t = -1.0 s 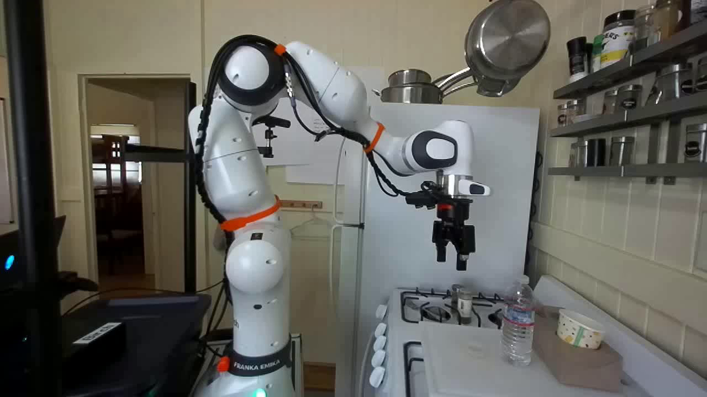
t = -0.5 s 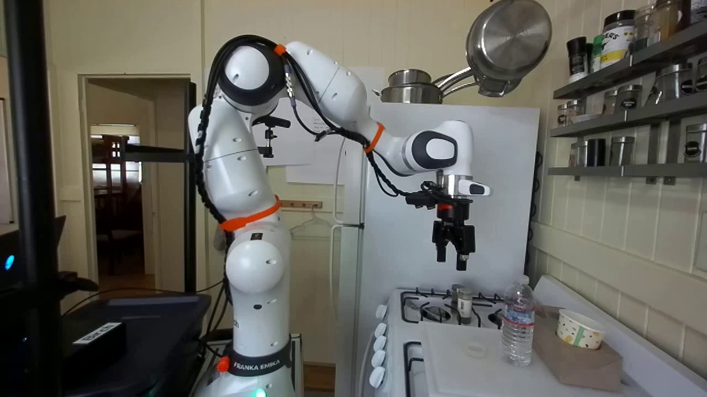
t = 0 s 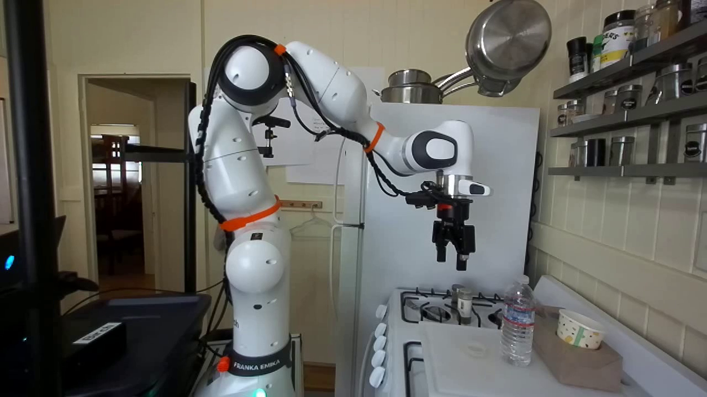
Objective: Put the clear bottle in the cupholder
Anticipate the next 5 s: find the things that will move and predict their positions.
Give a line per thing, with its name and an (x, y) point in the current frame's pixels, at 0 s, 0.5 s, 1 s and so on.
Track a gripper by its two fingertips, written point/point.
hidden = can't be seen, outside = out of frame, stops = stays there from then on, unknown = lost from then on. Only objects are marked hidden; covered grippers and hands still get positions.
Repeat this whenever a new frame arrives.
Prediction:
clear water bottle: (518, 323) (518, 323) (518, 323) (518, 323) (518, 323) (518, 323) (518, 323) (518, 323) (518, 323) (519, 323) (523, 309)
gripper: (461, 271)/(442, 263) (461, 271)/(442, 263) (477, 270)/(458, 266) (523, 265)/(501, 257) (536, 260)/(510, 252) (540, 267)/(513, 258) (533, 274)/(507, 265) (529, 282)/(506, 272) (528, 287)/(513, 280) (530, 285)/(521, 281) (531, 272)/(523, 269)

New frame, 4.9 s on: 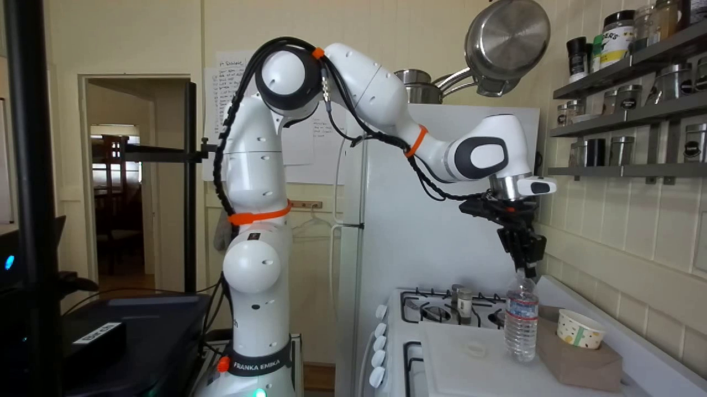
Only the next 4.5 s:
clear water bottle: (521, 316) (535, 262) (549, 245) (561, 244) (555, 245) (543, 263) (547, 277) (546, 285) (543, 292) (540, 299)
gripper: (531, 278)/(522, 274) (539, 220)/(529, 218) (551, 202)/(541, 202) (562, 204)/(552, 204) (559, 209)/(549, 208) (553, 230)/(543, 228) (558, 241)/(547, 239) (562, 250)/(551, 248) (557, 255)/(546, 253) (560, 259)/(537, 253)

